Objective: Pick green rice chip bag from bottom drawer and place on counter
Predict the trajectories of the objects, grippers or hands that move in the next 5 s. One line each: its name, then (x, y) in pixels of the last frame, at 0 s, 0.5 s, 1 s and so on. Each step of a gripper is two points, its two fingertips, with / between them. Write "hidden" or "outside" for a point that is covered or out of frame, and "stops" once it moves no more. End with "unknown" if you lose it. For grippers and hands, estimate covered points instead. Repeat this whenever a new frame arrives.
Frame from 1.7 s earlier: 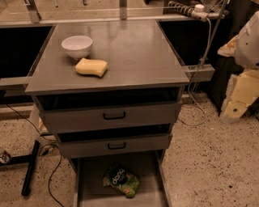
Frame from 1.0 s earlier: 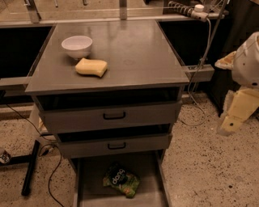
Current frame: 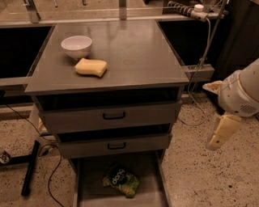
robot gripper: (203, 87)/(211, 148) (203, 90)/(210, 151) (200, 101)/(202, 159) (197, 114)/(192, 167) (195, 125)/(189, 173) (188, 130)/(183, 178) (179, 139)/(175, 186) (169, 150)/(166, 193) (162, 154)/(159, 196) (155, 157)/(153, 197) (149, 160)/(147, 198)

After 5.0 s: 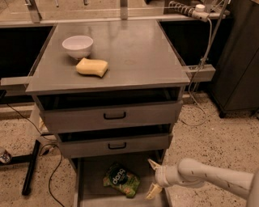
robot gripper: (149, 160)/(147, 198) (146, 162)/(143, 199) (144, 165)/(139, 200) (139, 167)/(133, 200) (135, 169)/(128, 200) (133, 170)/(124, 199) (131, 172)/(123, 196) (129, 174)/(122, 193) (128, 175)/(122, 191) (128, 177)/(123, 191) (130, 176)/(126, 190)

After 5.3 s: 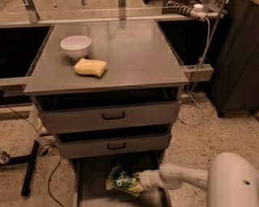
green rice chip bag: (123, 181) (131, 174) (141, 163) (145, 156) (148, 151) (151, 145) (152, 135) (153, 111) (155, 89) (154, 84) (152, 66)
robot gripper: (133, 175)/(129, 190) (140, 168)/(137, 184) (149, 158)/(149, 174) (154, 150)/(153, 167) (158, 145)/(158, 163) (160, 139)/(162, 158) (162, 128)/(166, 149) (165, 101)/(170, 127) (168, 74)/(172, 102) (167, 69)/(170, 96) (167, 52)/(168, 78)

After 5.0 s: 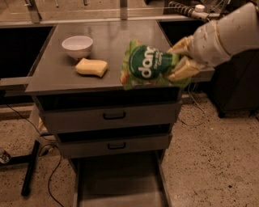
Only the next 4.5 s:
green rice chip bag: (152, 66) (155, 44) (155, 37) (154, 38) (151, 42) (145, 48) (136, 53) (136, 53) (137, 54) (138, 55)
robot gripper: (167, 52)/(168, 78) (170, 32)/(164, 57) (170, 27)/(161, 49) (167, 30)/(157, 48) (162, 35)/(152, 51) (156, 41)/(147, 56) (148, 44)/(139, 60) (148, 44)/(139, 60) (148, 43)/(139, 60) (148, 42)/(138, 61)

